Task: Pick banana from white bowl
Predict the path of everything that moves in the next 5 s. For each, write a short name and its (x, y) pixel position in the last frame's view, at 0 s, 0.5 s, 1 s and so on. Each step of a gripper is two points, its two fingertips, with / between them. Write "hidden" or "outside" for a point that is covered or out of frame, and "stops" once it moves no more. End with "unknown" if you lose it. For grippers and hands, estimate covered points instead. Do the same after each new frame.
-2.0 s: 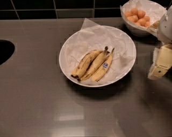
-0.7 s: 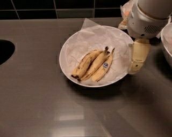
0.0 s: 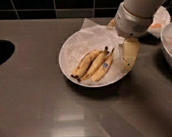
robot gripper: (108, 29)/(124, 72) (102, 34)/(118, 71) (96, 39)/(111, 70) (90, 44)/(105, 70) (84, 48)/(99, 72) (82, 51)/(96, 72) (80, 53)/(93, 72) (79, 54)/(92, 72) (78, 55)/(90, 71) (76, 56)/(88, 70) (76, 56)/(88, 70)

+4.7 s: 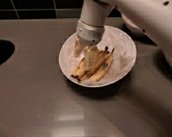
brown-spotted banana: (86, 62) (86, 62) (86, 62) (86, 62) (86, 61) (86, 61) (85, 60) (84, 59) (83, 57) (83, 55) (82, 54)
white bowl with paper liner: (98, 56) (98, 56) (98, 56) (97, 56) (97, 56) (97, 56) (97, 56) (97, 57) (96, 58) (95, 59) (94, 60)
dark-stemmed banana: (95, 66) (95, 66) (95, 66) (94, 66) (94, 66) (93, 66) (93, 66) (93, 66) (91, 67) (89, 68) (87, 69)
banana with blue sticker: (104, 68) (104, 68) (104, 68) (103, 68) (103, 68) (102, 69) (102, 69) (101, 69) (100, 71) (98, 72) (96, 74)
banana with blue sticker: (87, 64) (87, 64) (87, 64) (86, 64) (86, 64) (86, 64) (85, 64) (85, 64) (84, 64) (83, 65) (81, 66)
robot gripper: (76, 56)/(88, 70) (76, 57)/(88, 71) (76, 58)/(88, 71) (76, 58)/(88, 71) (77, 60)/(87, 71) (77, 61)/(86, 70) (77, 60)/(85, 69) (75, 58)/(83, 67) (74, 55)/(83, 65) (73, 53)/(82, 63) (73, 50)/(81, 61)

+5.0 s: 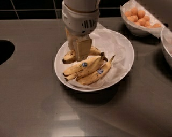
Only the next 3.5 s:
brown-spotted banana: (82, 54) (82, 51) (81, 49) (84, 46) (86, 44) (88, 43) stops
dark-stemmed banana: (87, 69) (86, 70) (84, 71) stops
banana with blue sticker: (96, 74) (95, 75) (94, 76) stops
robot gripper: (73, 50)/(81, 61) (72, 47)/(80, 57) (71, 44)/(79, 53) (75, 40)/(83, 49) (77, 37)/(85, 47) (79, 36)/(87, 45) stops

